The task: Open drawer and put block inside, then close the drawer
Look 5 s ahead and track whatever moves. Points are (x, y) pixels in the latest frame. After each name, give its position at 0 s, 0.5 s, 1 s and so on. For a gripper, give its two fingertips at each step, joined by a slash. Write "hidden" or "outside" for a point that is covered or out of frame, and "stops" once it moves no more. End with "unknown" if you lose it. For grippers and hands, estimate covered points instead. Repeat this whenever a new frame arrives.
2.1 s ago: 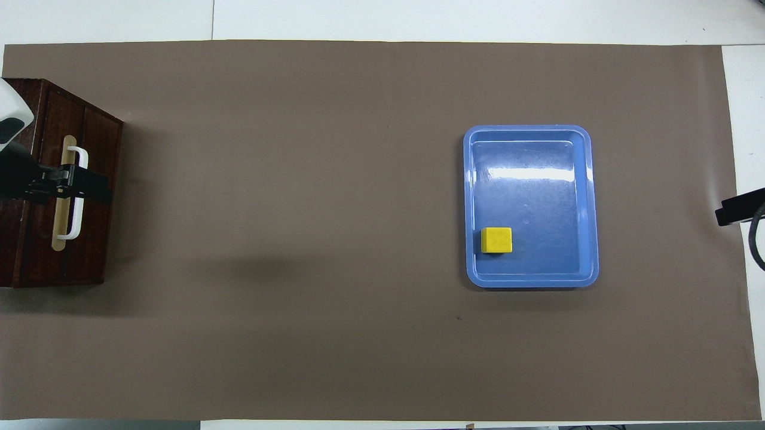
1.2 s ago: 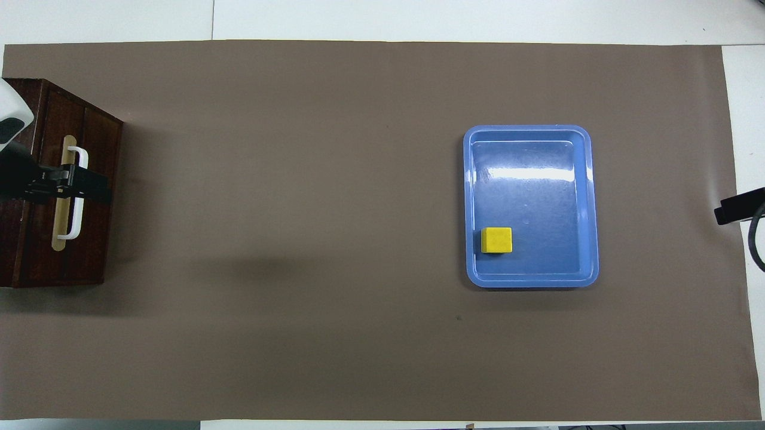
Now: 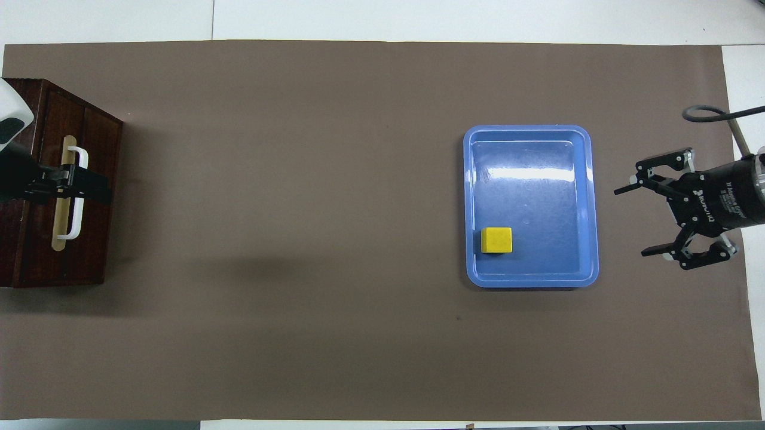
yellow block: (496, 240) (496, 240) (496, 240) (496, 240) (496, 240) (496, 240) (496, 240) (496, 240) (496, 240) (496, 238) (496, 217)
robot's left gripper: (104, 196)/(43, 197) (105, 196)/(44, 196) (110, 185)/(45, 180) (134, 181)/(71, 174) (130, 182)/(69, 174) (114, 183)/(54, 176) (118, 188)/(60, 181) (122, 189)/(64, 182) (126, 189)/(70, 182) (127, 191)/(71, 184) (132, 191)/(78, 182)
robot's right gripper: (644, 249)/(618, 193) (578, 253)/(570, 201) (542, 260)/(538, 212) (522, 256)/(520, 211) (510, 257)/(508, 214) (508, 258)/(505, 215) (504, 259)/(501, 216) (504, 258)/(500, 217) (503, 257)/(500, 219) (499, 251)/(497, 226) (498, 232)/(497, 206)

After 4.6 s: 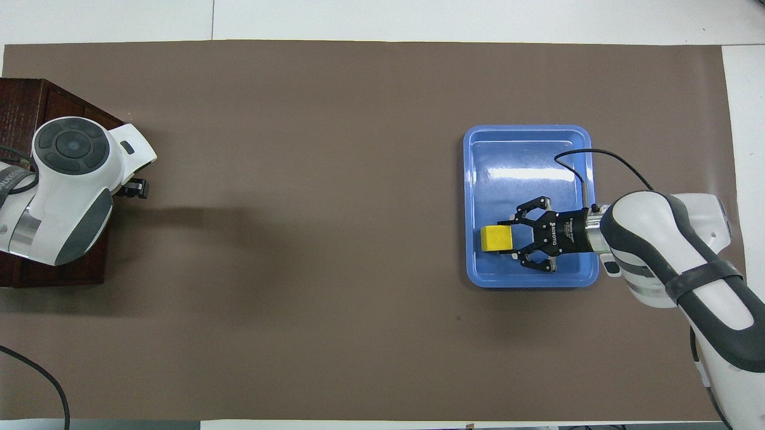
yellow block: (496, 238) (496, 210) (497, 182) (506, 165) (502, 159) (493, 163) (489, 165) (489, 165) (487, 166) (445, 167) (370, 171)
wooden drawer with white handle: (12, 186) (20, 187) (28, 188) (45, 188) (63, 188) (75, 188) (84, 188) stops
robot's left gripper: (126, 192)/(71, 183) (135, 191)/(81, 182) (149, 189)/(96, 184) (166, 188)/(116, 182) (184, 188)/(134, 181) (202, 193)/(153, 184) (197, 190)/(147, 180) (178, 175)/(123, 164) (176, 158)/(115, 162) (214, 155)/(168, 193) (260, 156)/(236, 210)
robot's right gripper: (499, 250)/(497, 225) (494, 224)/(492, 198) (503, 196)/(499, 166) (514, 178)/(511, 144) (506, 176)/(503, 142) (494, 181)/(491, 147) (495, 181)/(491, 147) (495, 181)/(491, 147) (492, 182)/(488, 148) (439, 181)/(438, 147) (364, 185)/(366, 152)

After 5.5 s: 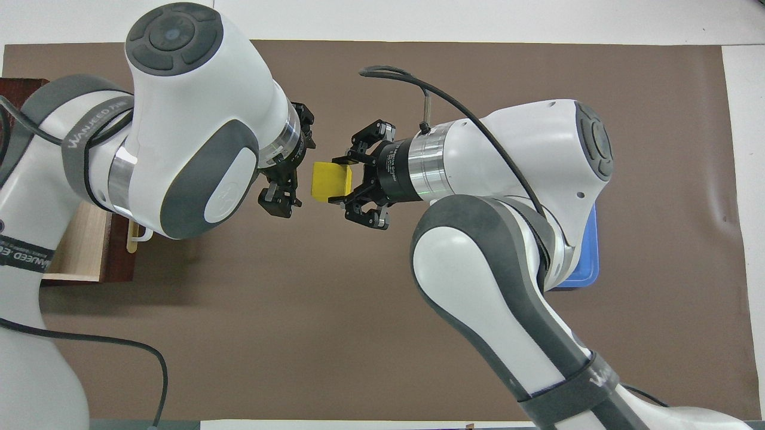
yellow block: (331, 182) (331, 182) (331, 182) (331, 182) (331, 182) (331, 181) (327, 179) (289, 167) (103, 145) (69, 159) (75, 175)
robot's left gripper: (306, 147)/(294, 200) (307, 146)/(299, 201) (317, 155)/(310, 210) (319, 158)/(313, 211) (320, 166)/(316, 202) (320, 166)/(316, 199) (316, 162)/(312, 195) (230, 134)/(224, 165) (98, 130)/(85, 159) (66, 143)/(54, 172) (70, 165)/(62, 194)
robot's right gripper: (334, 198)/(336, 164) (334, 198)/(337, 164) (334, 198)/(337, 164) (334, 198)/(337, 164) (333, 199)/(336, 165) (333, 198)/(336, 164) (337, 208)/(343, 149) (400, 173)/(407, 113) (529, 154)/(519, 92) (643, 176)/(601, 131) (724, 164)/(659, 157)

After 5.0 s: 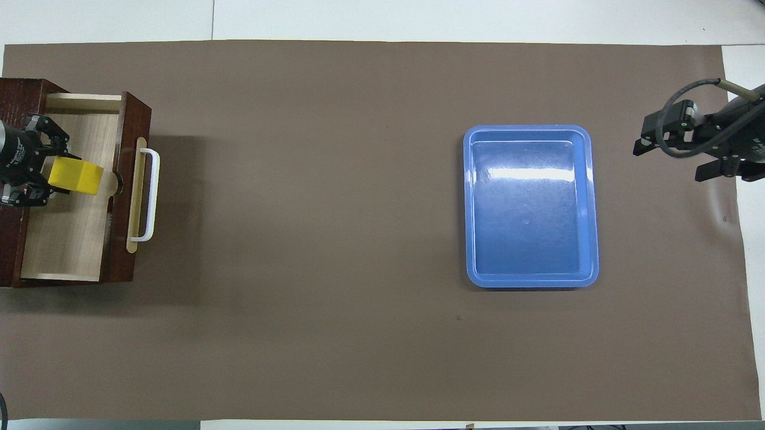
yellow block: (75, 176) (85, 185) (92, 188) (95, 192) stops
robot's left gripper: (70, 166)/(62, 194) (80, 171)/(74, 200) (88, 176)/(82, 204) (91, 180)/(85, 207) (94, 179)/(88, 207) (94, 180)/(89, 208) (92, 171)/(83, 217) (67, 148)/(56, 201) (141, 146)/(129, 200) (152, 157)/(142, 206) (135, 156)/(127, 205)
robot's right gripper: (726, 164)/(661, 157) outside/(722, 205) (763, 211)/(695, 213) (761, 196)/(694, 198) (759, 194)/(691, 197) (759, 194)/(691, 197) outside/(699, 194) outside/(699, 193) (753, 194)/(687, 195) stops

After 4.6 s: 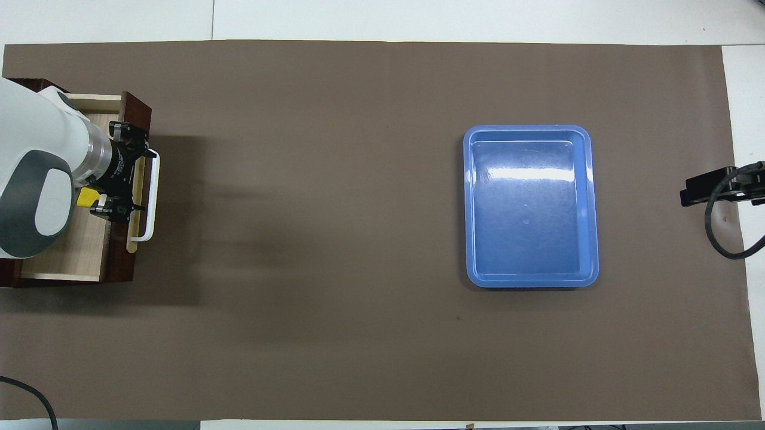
yellow block: (97, 193) (93, 194) (64, 193) hidden hidden hidden hidden hidden hidden hidden hidden
wooden drawer with white handle: (84, 188) (80, 188) (49, 188) (16, 187) stops
robot's left gripper: (148, 157)/(139, 206) (133, 157)/(124, 206) (96, 155)/(86, 204) (55, 156)/(45, 206) (56, 156)/(44, 206) (65, 143)/(42, 193) (80, 151)/(30, 187) (97, 165)/(38, 182) (108, 180)/(45, 193) (100, 190)/(35, 200) (99, 188)/(39, 197)

